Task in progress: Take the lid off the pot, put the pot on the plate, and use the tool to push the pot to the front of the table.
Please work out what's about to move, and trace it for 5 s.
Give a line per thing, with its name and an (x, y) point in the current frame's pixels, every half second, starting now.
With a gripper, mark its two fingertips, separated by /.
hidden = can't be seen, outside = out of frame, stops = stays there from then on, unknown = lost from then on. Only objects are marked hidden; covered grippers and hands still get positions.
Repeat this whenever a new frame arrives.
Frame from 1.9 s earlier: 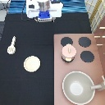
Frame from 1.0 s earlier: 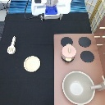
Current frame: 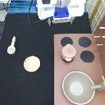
pink pot lid: (69, 51) (69, 51) (69, 51) (69, 51) (69, 51) (69, 51) (69, 51) (69, 51) (70, 51) (70, 46) (69, 40)
gripper: (52, 25)/(68, 24) (55, 36)/(71, 34) (59, 46)/(73, 45) (60, 50)/(72, 49) (63, 52)/(75, 50) (64, 50)/(75, 49) (65, 50)/(75, 49) (68, 50)/(71, 50) (69, 50)/(70, 50) (70, 43)/(71, 43) (68, 36)/(69, 36)

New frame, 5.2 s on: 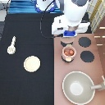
pink pot lid: (67, 38) (65, 36) (64, 36) (65, 37) (65, 39) (65, 39) (65, 39) (65, 39) hidden (65, 39) (65, 39)
gripper: (67, 35)/(68, 35) (64, 33)/(65, 33) (63, 34)/(64, 34) (64, 37)/(65, 37) (65, 37)/(67, 37) (62, 33)/(72, 32) (60, 35)/(72, 35) (59, 40)/(71, 40) (55, 48)/(67, 48) (54, 50)/(66, 51) (55, 51)/(66, 51)

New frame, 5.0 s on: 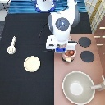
pink pot with cream handles: (69, 53) (68, 53) (68, 53) (63, 51) (57, 48) (45, 50) (33, 53) (23, 56) (26, 60) (29, 62) (31, 63)
reddish-brown ball: (67, 53) (66, 53) (67, 54) (61, 52) (55, 49) (43, 50) (31, 54) (22, 57) (24, 61) (28, 63) (29, 64)
reddish-brown ball: (71, 52) (70, 52) (71, 53) (65, 51) (59, 48) (48, 50) (35, 53) (26, 56) (28, 60) (31, 62) (33, 63)
gripper: (55, 51)/(66, 51) (58, 51)/(63, 51) (61, 52)/(63, 52) (59, 49)/(61, 49) (49, 46)/(51, 46) (34, 46)/(36, 46) (21, 48)/(23, 48) (15, 55)/(16, 55) (18, 59)/(20, 59) (22, 61)/(24, 61) (24, 62)/(25, 62)

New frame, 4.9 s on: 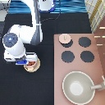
cream slotted spatula: hidden hidden hidden (12, 46) (12, 46) (12, 46) (12, 46) (12, 46) (12, 46) (12, 46) (13, 49)
gripper: (23, 62)/(25, 62) (22, 61)/(28, 61) (12, 57)/(25, 57) (3, 51)/(17, 52) outside/(12, 47) outside/(9, 43) outside/(11, 41) (7, 40)/(17, 40) (8, 38)/(17, 39) (7, 37)/(13, 37) (11, 39)/(12, 39)

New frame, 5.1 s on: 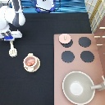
cream slotted spatula: (13, 49) (12, 51) (12, 51) (12, 51) (12, 51) (12, 51) (11, 51) (13, 49) (17, 46) (24, 44) (31, 42)
gripper: (12, 40)/(12, 40) (13, 40)/(13, 40) (5, 39)/(11, 39) (2, 44)/(13, 44) (5, 47)/(15, 46) (9, 47)/(13, 46) (10, 47)/(12, 47) (12, 45)/(14, 44) (17, 41)/(19, 41) (26, 39)/(29, 39) (31, 37)/(33, 37)

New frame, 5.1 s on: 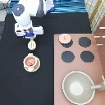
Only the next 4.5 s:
pink pot with cream handles: (31, 63) (31, 64) (32, 69) (33, 75) (34, 76) (31, 81) (30, 84) (31, 86) (32, 90) (33, 93)
cream round plate: (32, 64) (32, 65) (33, 70) (34, 75) (35, 77) (33, 82) (32, 84) (33, 87) (34, 89) (35, 92)
cream slotted spatula: (32, 42) (31, 47) (30, 55) (32, 60) (39, 62) (37, 66) (34, 66) (34, 68) (34, 71) (33, 74)
reddish-brown ball: (29, 64) (29, 65) (30, 70) (31, 76) (32, 78) (29, 82) (28, 86) (29, 89) (30, 92) (31, 94)
reddish-brown ball: (33, 63) (33, 64) (34, 68) (36, 74) (36, 76) (34, 80) (33, 82) (33, 85) (35, 88) (36, 90)
gripper: (31, 37)/(33, 37) (30, 43)/(32, 43) (29, 51)/(31, 51) (31, 56)/(33, 56) (39, 56)/(41, 56) (37, 61)/(39, 61) (34, 61)/(37, 61) (28, 59)/(31, 59) (27, 64)/(30, 64) (33, 69)/(36, 69)

